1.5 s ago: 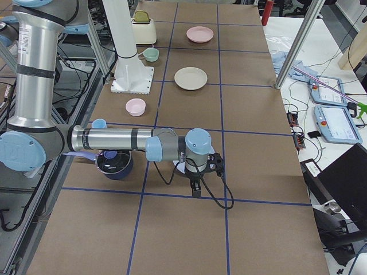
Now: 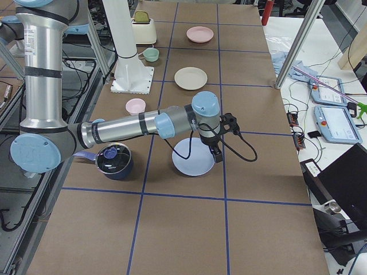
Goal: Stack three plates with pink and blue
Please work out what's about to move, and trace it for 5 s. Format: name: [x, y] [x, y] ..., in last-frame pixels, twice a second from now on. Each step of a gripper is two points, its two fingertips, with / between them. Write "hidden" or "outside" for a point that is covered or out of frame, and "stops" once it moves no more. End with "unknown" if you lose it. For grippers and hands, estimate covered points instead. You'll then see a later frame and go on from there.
pink plate: [200, 34] [200, 34] [200, 34] [199, 35] [199, 35] [198, 36] [201, 36] [201, 44] [196, 60] [192, 72] [191, 77]
robot's left gripper: outside [219, 7]/[216, 11] [210, 25]/[208, 30] [204, 27]/[202, 31] [202, 30]/[202, 31] [202, 30]/[202, 31] [204, 29]/[204, 29] [205, 38]/[205, 38] [196, 54]/[196, 54] [194, 63]/[194, 64] [196, 58]/[196, 61]
robot's right gripper: [209, 143]/[217, 160] [208, 136]/[216, 153] stops

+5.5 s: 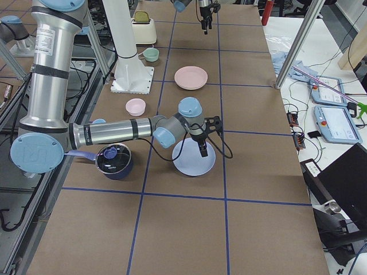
blue plate: [194, 156] [194, 156] [194, 156] [201, 142] [210, 122] [214, 103] [204, 85] [194, 73] [190, 76] stops
robot's left gripper: [210, 32]/[206, 37] [215, 17]/[210, 23] [215, 16]/[210, 22] [215, 16]/[210, 22] [216, 15]/[211, 21] [215, 4]/[212, 10] outside outside outside outside outside/[201, 2]
robot's right gripper: [203, 139]/[206, 155] [193, 157]/[196, 173] [191, 167]/[192, 180] [193, 172]/[193, 175] [205, 154]/[205, 155] [215, 109]/[215, 110] [205, 83]/[205, 84] [192, 83]/[192, 83] [189, 81]/[189, 85] [202, 73]/[201, 84] [218, 86]/[221, 98]

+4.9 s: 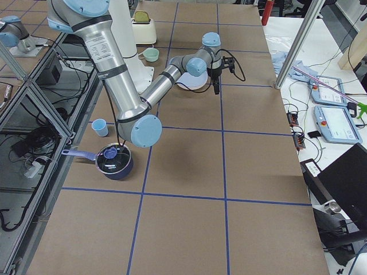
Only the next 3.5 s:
robot's right gripper: [215, 83]/[217, 94] [228, 115]/[235, 129] [211, 162]/[216, 180] [204, 168]/[208, 187] [199, 171]/[202, 190] stops

